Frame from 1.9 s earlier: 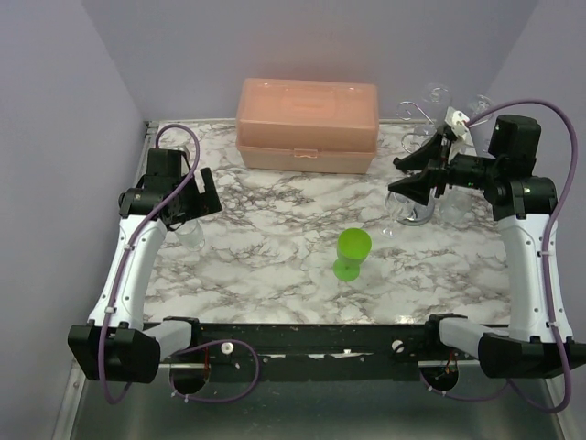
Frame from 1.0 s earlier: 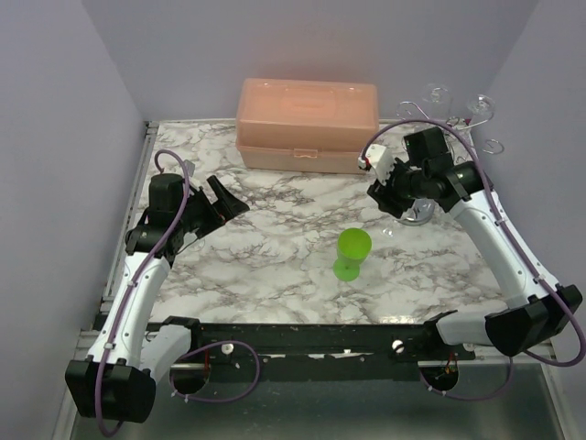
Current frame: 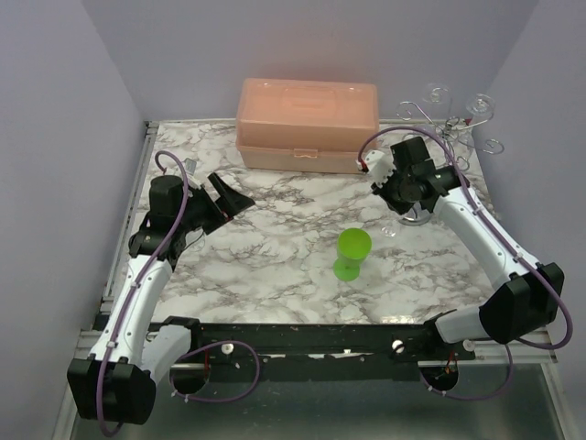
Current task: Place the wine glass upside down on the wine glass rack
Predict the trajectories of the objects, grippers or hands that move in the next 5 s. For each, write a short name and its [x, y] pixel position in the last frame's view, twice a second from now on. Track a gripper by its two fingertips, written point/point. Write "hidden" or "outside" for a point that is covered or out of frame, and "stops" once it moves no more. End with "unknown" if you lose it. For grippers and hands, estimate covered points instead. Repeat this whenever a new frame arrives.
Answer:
clear wine glass: [396, 211] [374, 181] [345, 153] [332, 144] [331, 151] [330, 156] [307, 161] [314, 168] [347, 171] [361, 166] [363, 168]
robot's left gripper: [234, 214]/[253, 200] [256, 211]/[269, 197] [275, 192]/[285, 177] [288, 170]/[298, 160] [292, 162]/[300, 158] [296, 160]/[296, 160] [268, 158]/[268, 158] [268, 144]/[268, 144] [327, 149]/[327, 149] [354, 154]/[354, 154] [362, 158]/[362, 158]
robot's right gripper: [392, 206]/[394, 203] [378, 187]/[378, 187] [357, 151]/[357, 151] [353, 141]/[353, 141] [352, 145]/[352, 145] [354, 151]/[355, 149] [360, 173]/[370, 152] [356, 146]/[365, 139] [364, 116]/[370, 128] [364, 139]/[368, 151] [367, 146]/[367, 146]

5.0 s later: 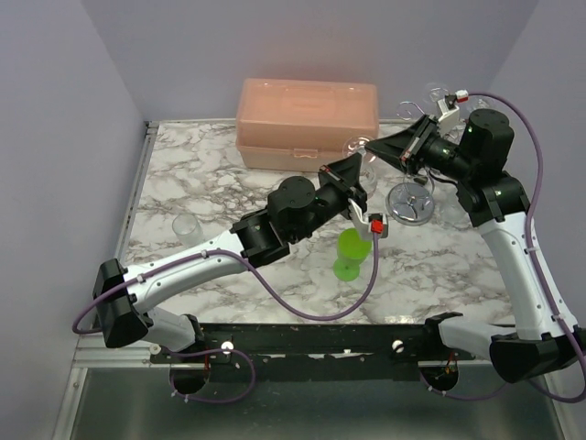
clear wine glass: [363, 168] [387, 176] [420, 194] [457, 194] [471, 193] [486, 183] [492, 172] [500, 165] [496, 157] [482, 157] [483, 163]
robot's left gripper: [362, 159]/[362, 159] [340, 133]/[358, 172] [294, 148]/[322, 187] [266, 150]/[297, 186] [261, 150]/[293, 184] [255, 147]/[289, 180] [251, 143]/[286, 174] stops
robot's right gripper: [367, 146]/[367, 146] [397, 156]/[397, 156] [427, 173]/[427, 174] [464, 167]/[464, 167] [483, 165]/[484, 166] [500, 155]/[500, 155] [513, 145]/[513, 146] [521, 135]/[521, 136] [518, 126]/[518, 127] [496, 126]/[496, 127] [492, 131]/[492, 131]

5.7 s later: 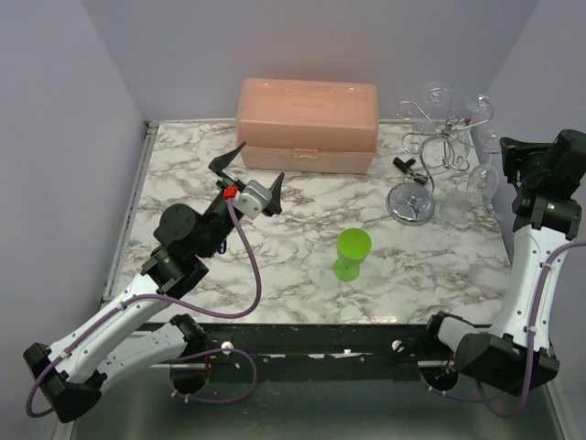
robot's left gripper: [249, 144]/[284, 172] [250, 144]/[284, 173] [252, 144]/[286, 173] [251, 144]/[285, 173] [248, 145]/[284, 173] [255, 152]/[290, 178] [275, 164]/[305, 176] [302, 191]/[327, 195] [308, 212]/[335, 218] [314, 226]/[341, 235] [314, 229]/[340, 238]
robot's right gripper: [506, 142]/[506, 143] [509, 140]/[509, 140] [511, 138]/[511, 138] [507, 133]/[507, 141] [510, 125]/[510, 143] [514, 119]/[518, 155] [498, 139]/[516, 169] [451, 166]/[482, 173] [429, 200]/[457, 189] [426, 209]/[454, 199] [426, 213]/[454, 203]

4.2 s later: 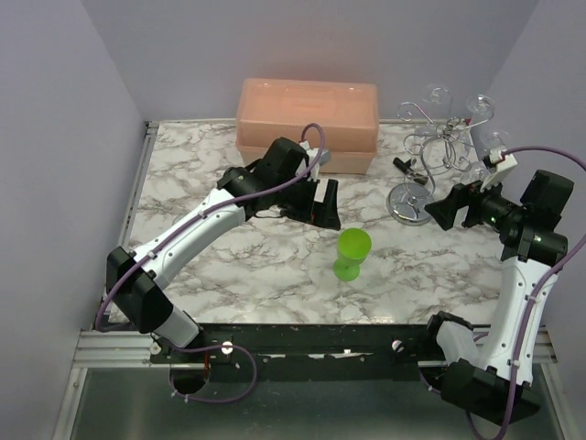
green plastic wine glass: [352, 253] [352, 253] [351, 253] [347, 250] [334, 237] [352, 216] [376, 198] [395, 201] [430, 198] [454, 190] [453, 176]
robot's left gripper: [313, 219]/[340, 226] [312, 227]/[339, 236] [319, 230]/[342, 238] [335, 241]/[338, 243] [319, 237]/[319, 237] [326, 199]/[326, 199] [346, 195]/[346, 195] [343, 193]/[349, 194] [296, 176]/[309, 180] [286, 179]/[298, 183] [279, 180]/[292, 184]
robot's right gripper: [427, 205]/[455, 194] [426, 211]/[455, 202] [425, 213]/[454, 203] [424, 214]/[452, 204] [419, 219]/[442, 206] [407, 224]/[422, 209] [406, 202]/[414, 198] [425, 187]/[425, 187] [477, 184]/[477, 184] [497, 167]/[497, 166] [494, 147]/[494, 147]

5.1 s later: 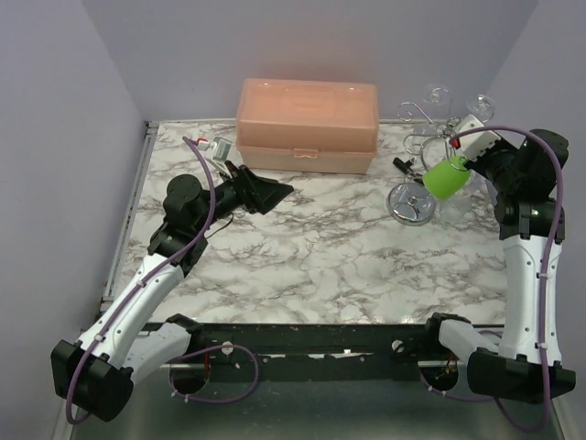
green plastic wine glass: [452, 172] [438, 171] [434, 180] [437, 190] [447, 192] [448, 191] [447, 187] [446, 181] stops
robot's left gripper: [279, 181]/[291, 186] [278, 185]/[290, 190] [277, 185]/[289, 189] [277, 186]/[289, 190] [276, 188]/[288, 193] [276, 190]/[288, 194] [277, 190]/[289, 194] [274, 192]/[286, 197] stops
robot's right gripper: [491, 144]/[491, 144] [473, 142]/[474, 142] [468, 149]/[468, 149] [472, 161]/[472, 160] [468, 161]/[474, 156] [468, 170]/[485, 156] [461, 183]/[488, 163] [448, 181]/[483, 173] [498, 175]/[521, 193] [482, 198]/[497, 221] [460, 217]/[468, 233]

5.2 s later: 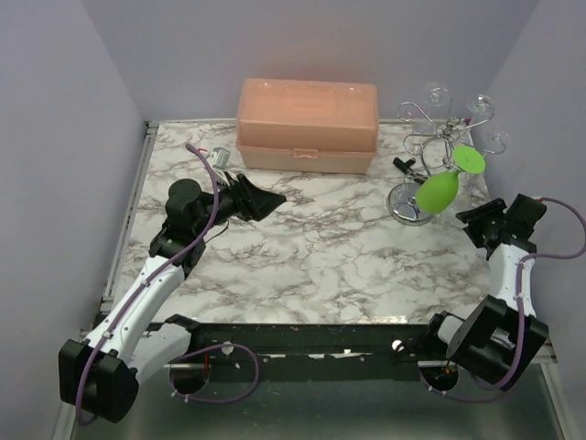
clear ribbed glass: [455, 206] [455, 206] [455, 206] [455, 206] [455, 206] [455, 208] [449, 217] [441, 225] [430, 232] [418, 240] [413, 244]
robot's left gripper: [272, 193]/[285, 196] [273, 192]/[285, 194] [273, 191]/[286, 193] [273, 193]/[285, 194] [273, 193]/[285, 194] [273, 193]/[285, 194] [274, 197]/[285, 197] [282, 200]/[290, 197] [287, 201]/[293, 196] [306, 210]/[313, 203] [342, 229]/[351, 220]
robot's right gripper: [460, 215]/[466, 228] [464, 210]/[468, 219] [466, 205]/[470, 216] [465, 206]/[468, 215] [468, 210]/[470, 214] [469, 215]/[469, 216] [466, 222]/[467, 223] [463, 225]/[464, 226] [452, 227]/[453, 228] [436, 244]/[436, 245] [426, 241]/[426, 242]

